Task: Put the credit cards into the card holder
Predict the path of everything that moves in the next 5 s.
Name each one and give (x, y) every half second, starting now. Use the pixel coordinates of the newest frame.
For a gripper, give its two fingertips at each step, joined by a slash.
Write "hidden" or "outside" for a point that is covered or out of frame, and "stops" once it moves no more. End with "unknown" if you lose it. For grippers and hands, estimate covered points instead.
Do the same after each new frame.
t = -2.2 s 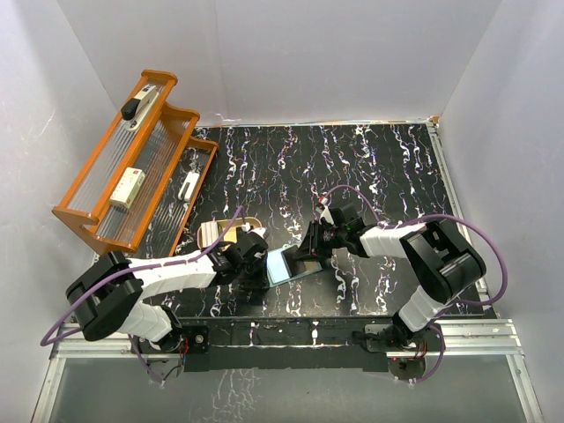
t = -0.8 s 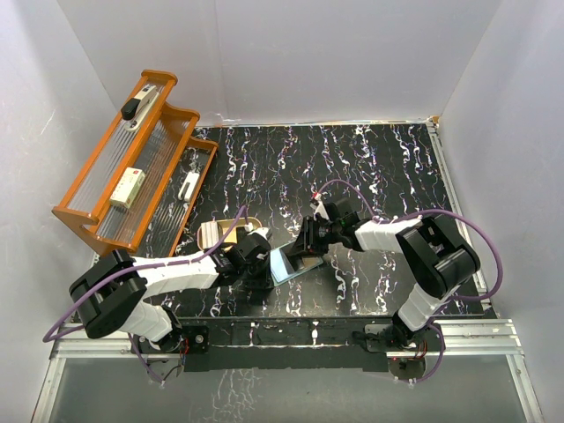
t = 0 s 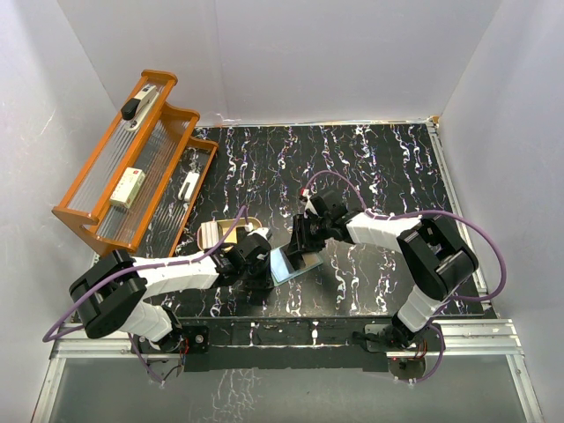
light green card holder: (295, 263) (295, 263) (295, 263) (295, 263) (295, 263) (295, 263) (295, 263) (301, 261) (312, 257) stops
black credit card: (294, 256) (293, 256) (293, 256) (293, 256) (293, 256) (293, 256) (293, 256) (301, 255) (315, 252) stops
robot's right gripper: (289, 252)/(296, 252) (293, 252)/(296, 252) (290, 253)/(293, 253) (289, 253)/(293, 253) (290, 254)/(293, 253) (290, 254)/(292, 254) (289, 254)/(291, 254) (290, 253)/(300, 251) (300, 251)/(315, 247) (305, 249)/(322, 245) (306, 248)/(323, 244)

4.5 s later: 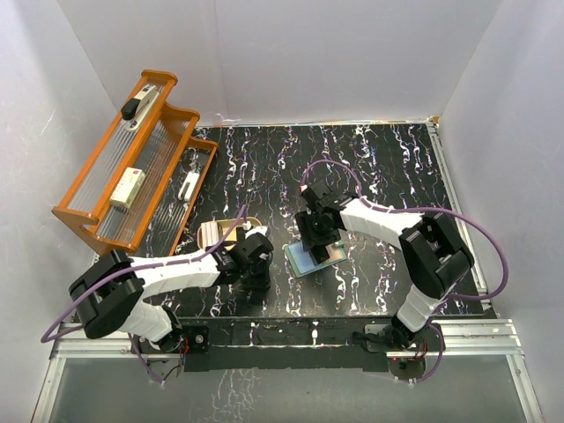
light green card holder: (316, 256) (316, 256) (315, 257) (315, 258) (312, 261) (309, 263) stops
black credit card: (319, 251) (319, 252) (315, 253) (309, 256) (303, 259) (298, 263) stops
robot's left gripper: (266, 282)/(270, 282) (277, 276)/(280, 276) (281, 271)/(284, 272) (281, 270)/(284, 271) (280, 270)/(283, 270) (279, 270)/(282, 270) (269, 268)/(277, 268) (236, 234)/(256, 235) (197, 227)/(223, 226) (193, 234)/(220, 235) (192, 234)/(217, 235)
robot's right gripper: (305, 249)/(322, 245) (306, 248)/(323, 244) (304, 249)/(318, 244) (299, 252)/(312, 249) (294, 253)/(306, 252) (294, 258)/(300, 257) (295, 258)/(310, 257) (299, 255)/(315, 252) stops

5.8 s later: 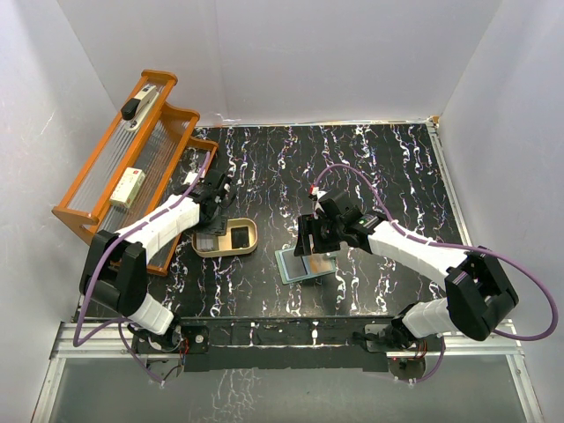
robot's right gripper: (295, 253)/(312, 250) (293, 251)/(310, 249) (293, 251)/(310, 249) (293, 251)/(309, 250) (260, 233)/(276, 233) (245, 235)/(259, 235) (246, 239)/(256, 239) stops

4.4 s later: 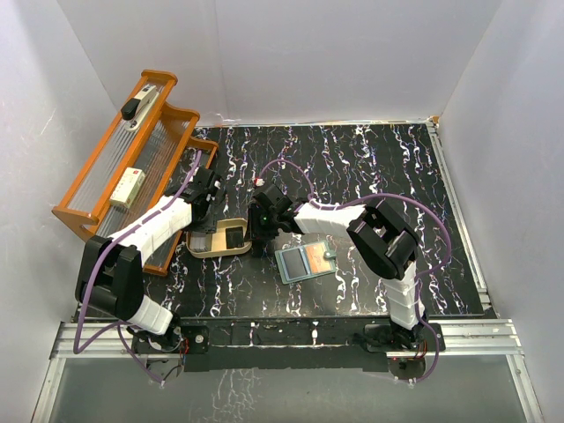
tan oval tray with cards: (219, 238) (219, 240) (219, 242) (226, 244) (243, 240) (251, 237) stops
robot's left gripper: (192, 230)/(206, 231) (189, 228)/(206, 230) (191, 228)/(206, 229) (191, 229)/(216, 230) (204, 232)/(229, 230) (217, 233)/(242, 231) (212, 235)/(240, 237) (214, 235)/(242, 237) (213, 231)/(237, 233) (220, 229)/(235, 231) (217, 227)/(235, 229)
robot's right gripper: (246, 239)/(253, 239) (246, 239)/(252, 239) (246, 239)/(252, 239) (256, 239)/(261, 239) (275, 236)/(280, 236) (281, 236)/(288, 236) (280, 237)/(287, 237) stops

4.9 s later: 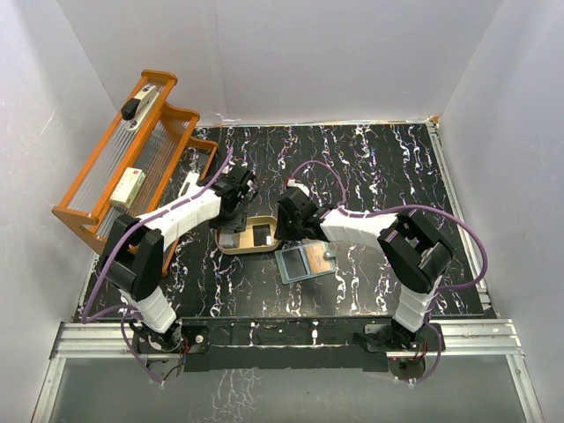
black credit card: hidden hidden (236, 234) (237, 234) (237, 232) (241, 221) (261, 226) (285, 245) (292, 253) (297, 259) (300, 261)
robot's left gripper: (219, 228)/(235, 230) (219, 226)/(233, 228) (223, 225)/(234, 226) (233, 224)/(235, 224) (233, 223)/(235, 223) (241, 211)/(243, 211) (262, 220)/(263, 220) (285, 242)/(286, 242) (294, 254)/(296, 254) (297, 257)/(298, 257) (299, 259)/(300, 258)
robot's right gripper: (277, 236)/(283, 236) (276, 235)/(282, 236) (276, 235)/(282, 236) (275, 235)/(281, 236) (275, 236)/(281, 236) (273, 234)/(284, 235) (311, 233)/(328, 233) (325, 246)/(341, 246) (332, 257)/(341, 257) (334, 266)/(339, 267) (331, 260)/(344, 263)

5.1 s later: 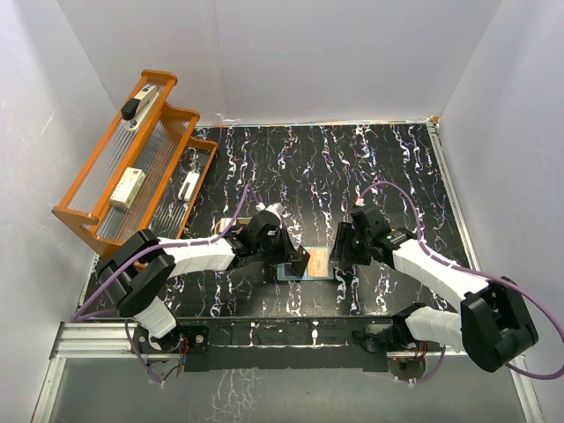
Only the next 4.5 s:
robot's left gripper: (300, 258)/(301, 258) (304, 259)/(306, 258) (305, 263)/(307, 263) (307, 261)/(308, 261) (307, 259)/(309, 259) (308, 258)/(311, 258) (298, 259)/(310, 258) (290, 256)/(307, 256) (292, 255)/(309, 255) (297, 256)/(313, 256)
robot's right gripper: (331, 257)/(346, 260) (329, 261)/(339, 262) (331, 264)/(339, 265) stops

